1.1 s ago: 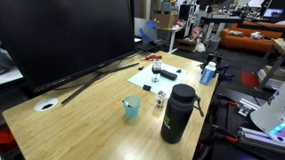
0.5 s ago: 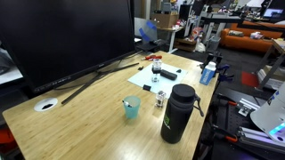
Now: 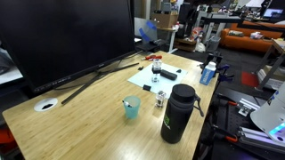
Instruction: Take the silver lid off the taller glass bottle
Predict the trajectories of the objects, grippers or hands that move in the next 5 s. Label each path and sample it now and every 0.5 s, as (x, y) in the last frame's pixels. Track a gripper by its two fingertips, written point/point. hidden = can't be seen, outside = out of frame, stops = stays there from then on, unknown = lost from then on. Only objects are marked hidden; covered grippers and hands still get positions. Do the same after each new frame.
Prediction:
gripper: (186, 34)/(180, 34) (182, 43)/(174, 45) (181, 43)/(173, 45) (174, 51)/(164, 52) (165, 57)/(156, 59) (161, 56)/(150, 56) (163, 56)/(150, 56) (164, 58)/(152, 58) (164, 59)/(152, 59) (165, 57)/(152, 58) (162, 60)/(153, 60)

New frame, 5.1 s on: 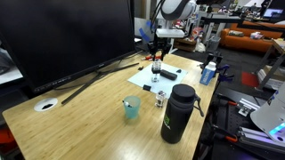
gripper: (161, 60)/(154, 60) (158, 60)/(156, 60) (158, 60)/(156, 60) (157, 54)/(156, 54) (166, 62)/(164, 62) (174, 76)/(173, 76) (177, 87)/(175, 87) (175, 90)/(174, 90) (176, 86)/(170, 88) (176, 81)/(166, 84) (176, 81)/(166, 84)

